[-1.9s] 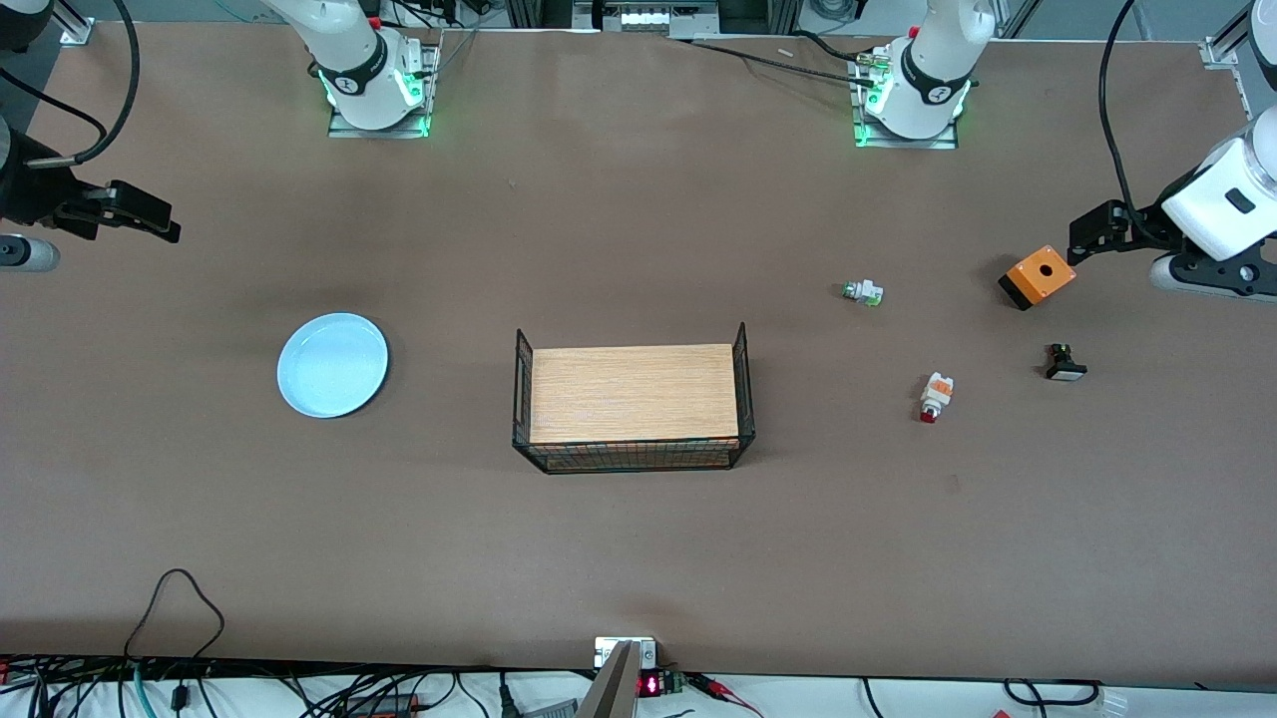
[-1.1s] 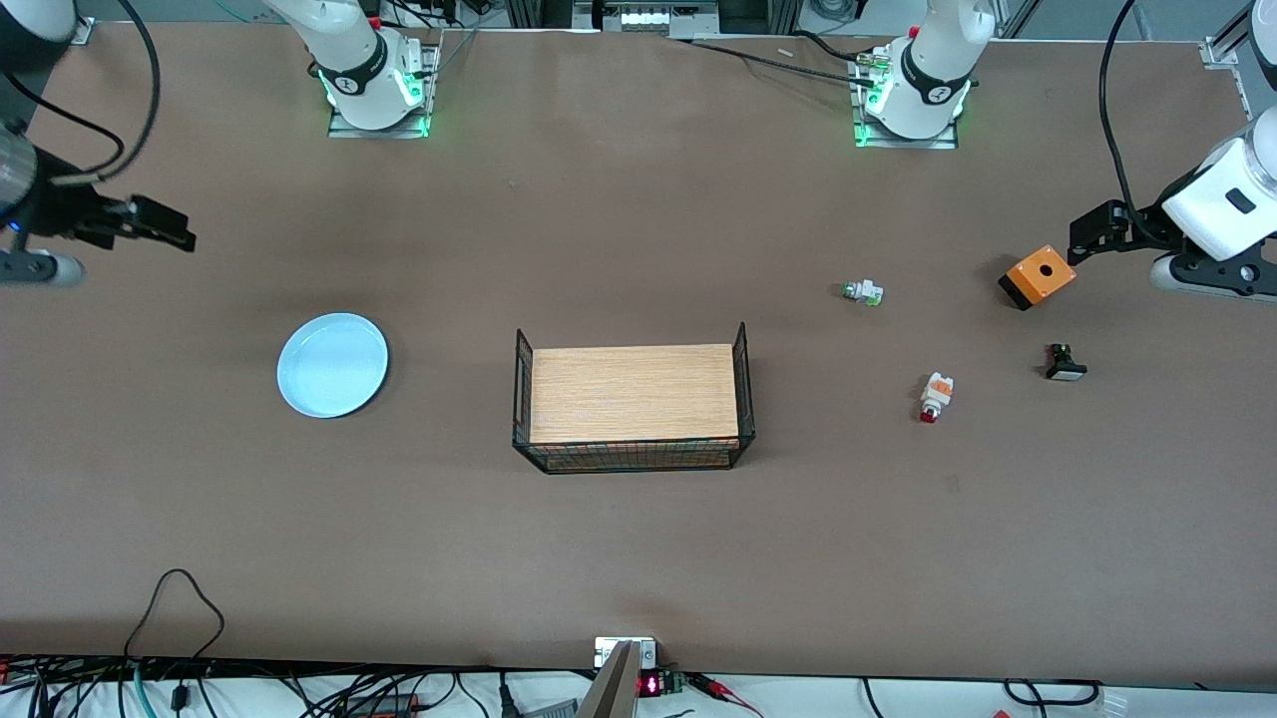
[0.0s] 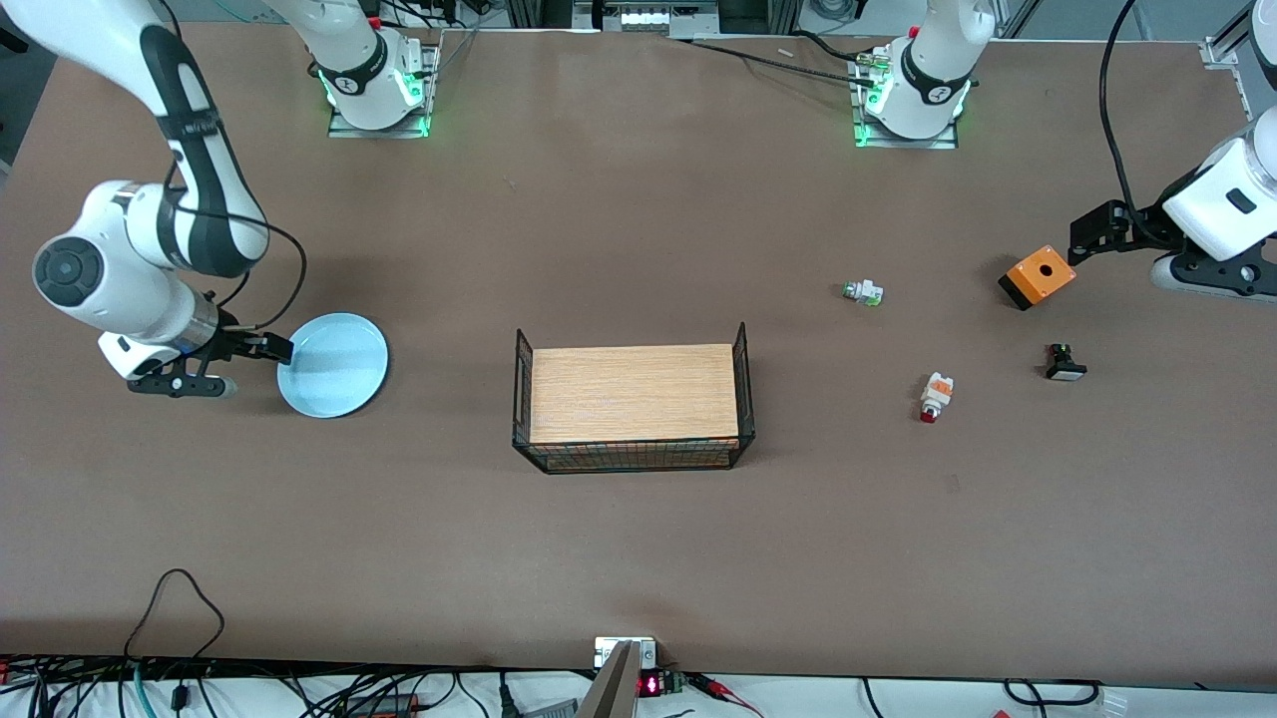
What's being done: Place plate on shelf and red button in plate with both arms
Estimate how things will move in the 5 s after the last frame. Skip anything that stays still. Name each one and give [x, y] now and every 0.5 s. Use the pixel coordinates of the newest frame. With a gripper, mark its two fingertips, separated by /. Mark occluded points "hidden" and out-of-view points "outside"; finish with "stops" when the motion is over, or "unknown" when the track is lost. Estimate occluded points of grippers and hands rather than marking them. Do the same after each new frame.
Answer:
light blue plate: [333, 365] [333, 365] [333, 365] [337, 364] [340, 353] [340, 333] [392, 328] [503, 342] [605, 357] [622, 370] [628, 379]
robot's right gripper: [229, 355]/[284, 359] [242, 360]/[294, 362] [262, 359]/[304, 360] [286, 362]/[291, 362] [280, 356]/[282, 356] [272, 327]/[274, 327] [311, 288]/[313, 289] [454, 274]/[455, 275] [556, 311]/[557, 313] [573, 329]/[574, 330] [582, 341]/[585, 343]

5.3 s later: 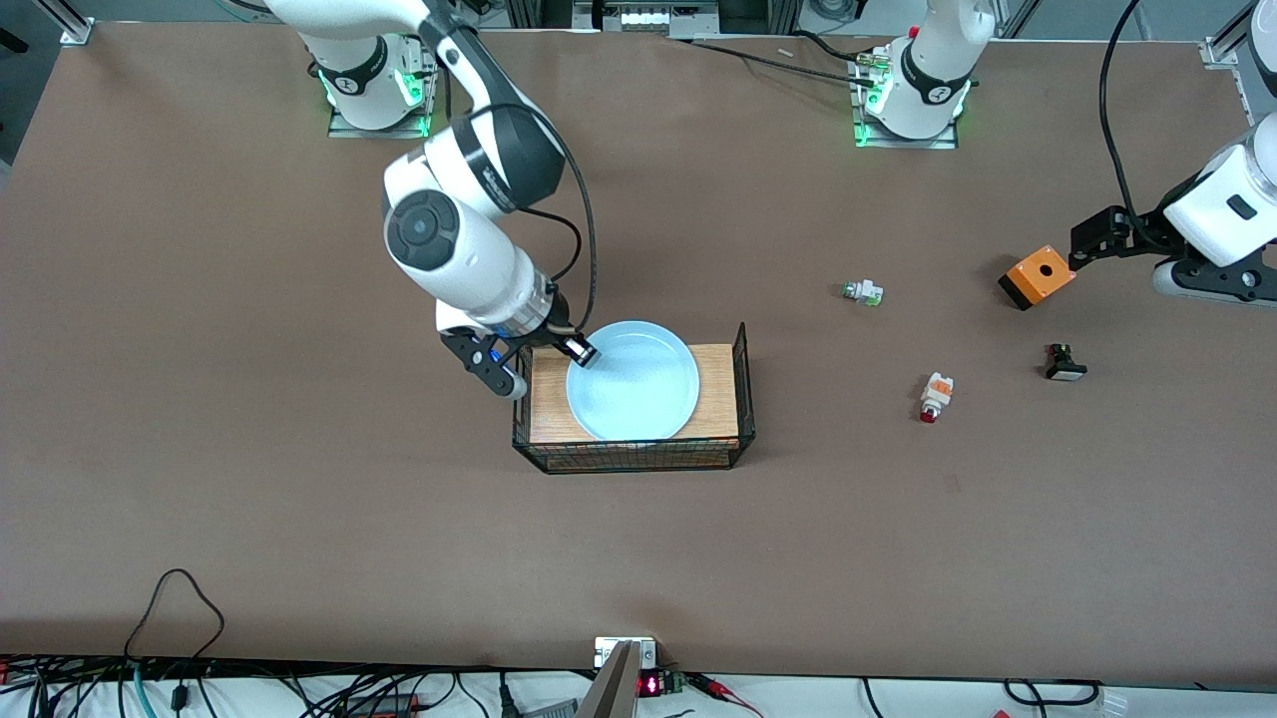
red button with white body: [936, 397] [936, 397] [936, 397] [936, 397] [936, 397] [936, 397] [901, 383] [854, 365] [718, 372] [651, 378] [651, 382]
robot's left gripper: [1073, 263]/[1153, 274] [1069, 272]/[1146, 282] [1033, 306]/[1102, 316] [963, 380]/[1019, 399] [909, 387]/[957, 409] [920, 393]/[944, 405] [939, 391]/[962, 404] [834, 353]/[859, 361] [656, 358]/[684, 367] [637, 371]/[663, 380] [651, 354]/[713, 372]
robot's right gripper: [567, 338]/[589, 358] [483, 294]/[539, 323] [256, 336]/[321, 352] [111, 309]/[185, 313] [110, 267]/[185, 270] [111, 257]/[186, 259] stops

